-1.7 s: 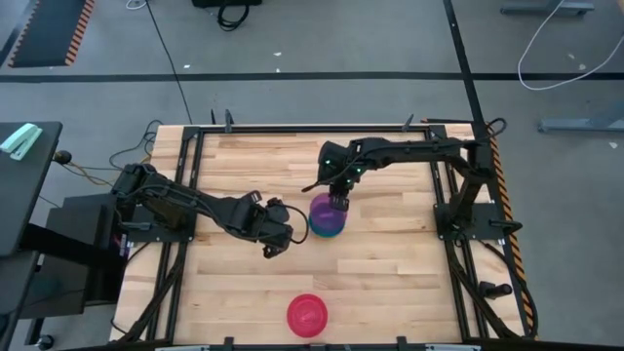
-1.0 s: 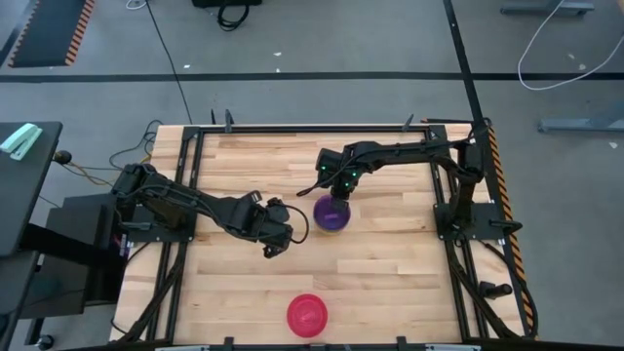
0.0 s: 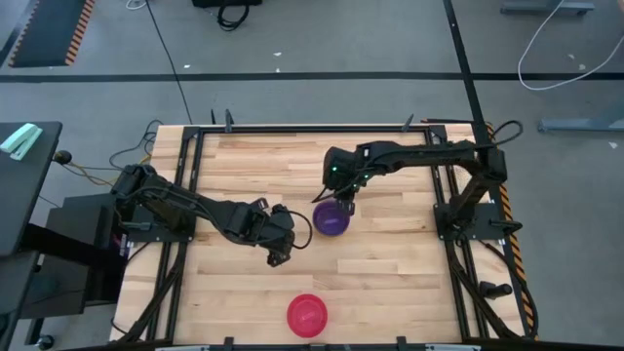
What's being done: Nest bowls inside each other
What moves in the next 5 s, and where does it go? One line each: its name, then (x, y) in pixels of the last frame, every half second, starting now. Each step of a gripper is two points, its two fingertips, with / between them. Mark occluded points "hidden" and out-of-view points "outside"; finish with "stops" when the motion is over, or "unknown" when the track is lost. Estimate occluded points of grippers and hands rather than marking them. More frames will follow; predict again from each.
red bowl: (307, 316) (307, 316) (307, 316) (307, 316) (307, 316) (304, 310) (291, 293) (285, 273) (286, 259) stops
robot's left gripper: (281, 231)/(282, 232) (292, 264)/(293, 267) (298, 290)/(298, 293) (297, 296)/(298, 299) (299, 299)/(299, 302) (296, 302)/(297, 304) (296, 293)/(296, 293) (289, 263)/(289, 264) (292, 250)/(292, 250) (283, 238)/(284, 241) (286, 239)/(287, 242)
robot's right gripper: (335, 199)/(335, 193) (351, 198)/(352, 192) (358, 222)/(359, 216) (378, 222)/(379, 216) stops

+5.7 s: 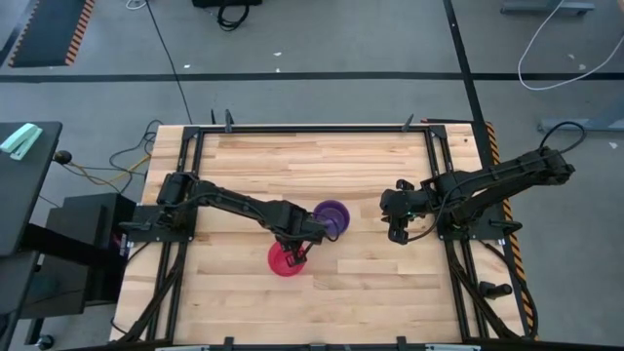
red bowl: (287, 257) (287, 257) (296, 246) (309, 229) (322, 212) (327, 208) (327, 212) (321, 216) (321, 220) stops
robot's left gripper: (290, 238)/(291, 242) (283, 238)/(284, 241) (286, 238)/(286, 238) (291, 230)/(291, 230) (319, 202)/(319, 202) (323, 192)/(323, 192) (320, 199)/(320, 199) (314, 202)/(315, 202) stops

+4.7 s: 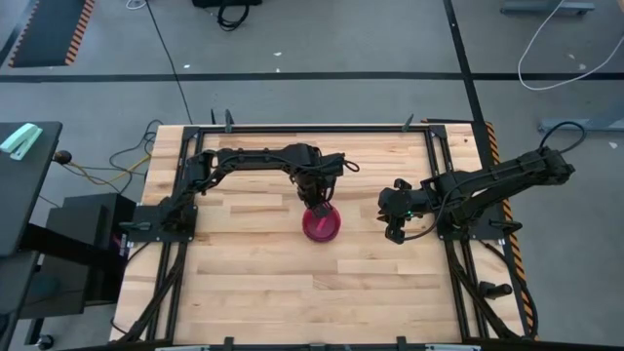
robot's left gripper: (313, 207)/(314, 209) (322, 201)/(324, 204) (342, 193)/(344, 196) (348, 197)/(348, 201) (345, 193)/(345, 197) (352, 192)/(351, 198) (352, 233)/(348, 238) (325, 232)/(320, 236) (279, 204)/(274, 210) (241, 195)/(238, 202) (232, 197)/(229, 202)
robot's right gripper: (378, 219)/(379, 214) (378, 219)/(379, 214) (378, 219)/(379, 214) (376, 231)/(376, 225) (401, 241)/(397, 235) (440, 244)/(433, 237) (473, 253)/(465, 247) (478, 255)/(469, 250) (478, 256)/(469, 250) (480, 255)/(471, 249) (473, 260)/(465, 255)

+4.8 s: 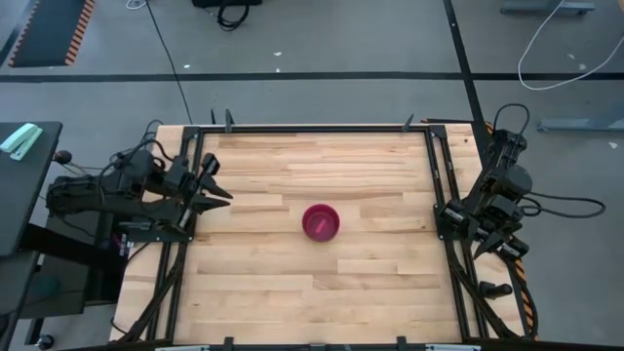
robot's left gripper: (234, 197)/(231, 202) (228, 198)/(225, 203) (221, 200)/(219, 206) (222, 202)/(219, 207) (224, 201)/(222, 206) (225, 203)/(223, 208) (226, 207)/(224, 212) (225, 206)/(223, 212) (238, 214)/(236, 220) (241, 217)/(239, 222) (243, 212)/(241, 217)
robot's right gripper: (474, 259)/(466, 253) (474, 263)/(465, 258) (471, 262)/(463, 257) (468, 262)/(460, 258) (466, 263)/(458, 259) (466, 264)/(458, 259) (466, 264)/(458, 259) (467, 263)/(458, 259) (446, 283)/(439, 279) (424, 280)/(419, 275) (393, 243)/(391, 237)

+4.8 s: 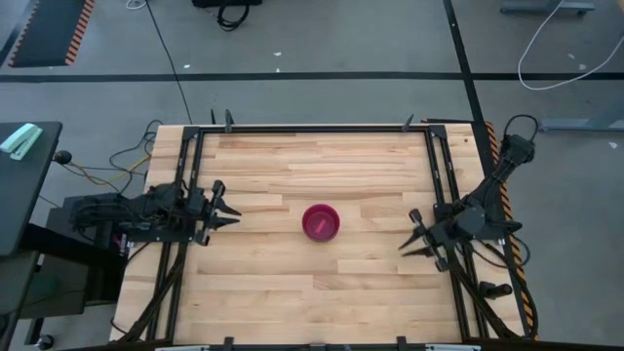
robot's left gripper: (242, 216)/(240, 221) (244, 206)/(243, 211) (244, 200)/(243, 205) (243, 190)/(244, 195) stops
robot's right gripper: (402, 256)/(399, 250) (385, 230)/(384, 224) (381, 196)/(381, 190) (383, 181)/(384, 176) (382, 184)/(383, 178) (382, 187)/(383, 181) (386, 178)/(387, 173) (394, 175)/(395, 169) (392, 176)/(393, 170) stops

